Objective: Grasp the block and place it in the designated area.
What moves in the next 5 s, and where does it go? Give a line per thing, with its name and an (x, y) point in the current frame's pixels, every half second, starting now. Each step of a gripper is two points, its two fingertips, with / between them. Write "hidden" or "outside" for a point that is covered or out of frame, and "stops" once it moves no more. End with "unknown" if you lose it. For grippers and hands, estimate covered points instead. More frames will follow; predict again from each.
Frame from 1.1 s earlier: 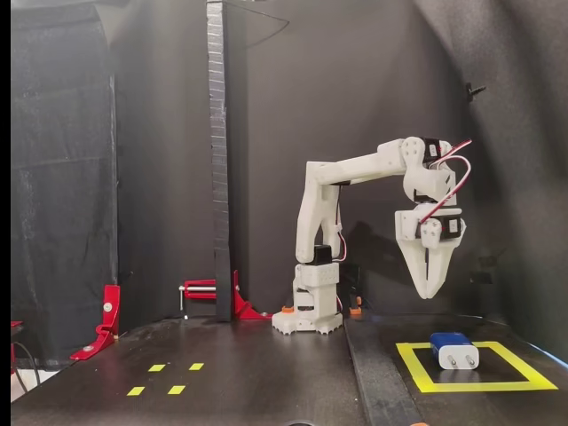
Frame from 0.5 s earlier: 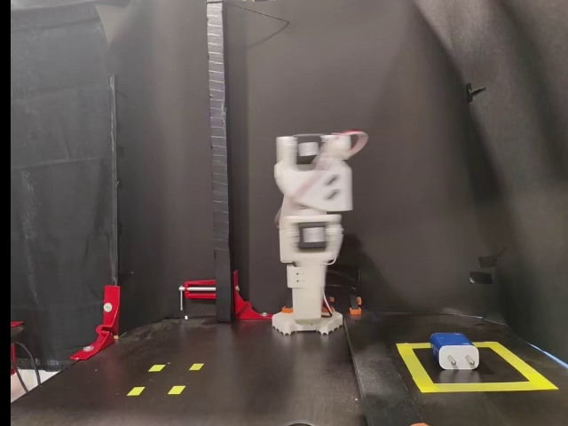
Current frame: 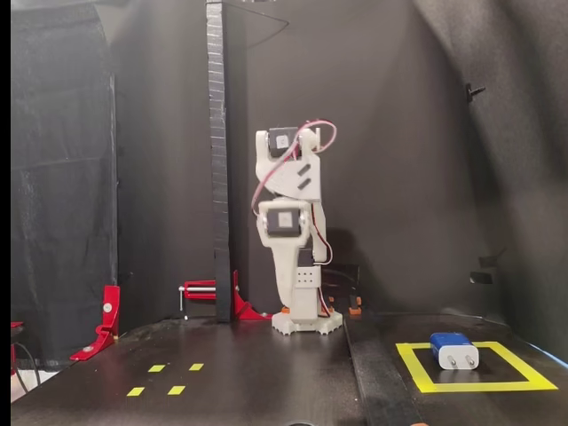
gripper: (289, 309)/(289, 309) (285, 286)/(285, 286) (295, 280)/(295, 280) (294, 303)/(294, 303) (294, 327)/(294, 327) (296, 336)/(296, 336) stops

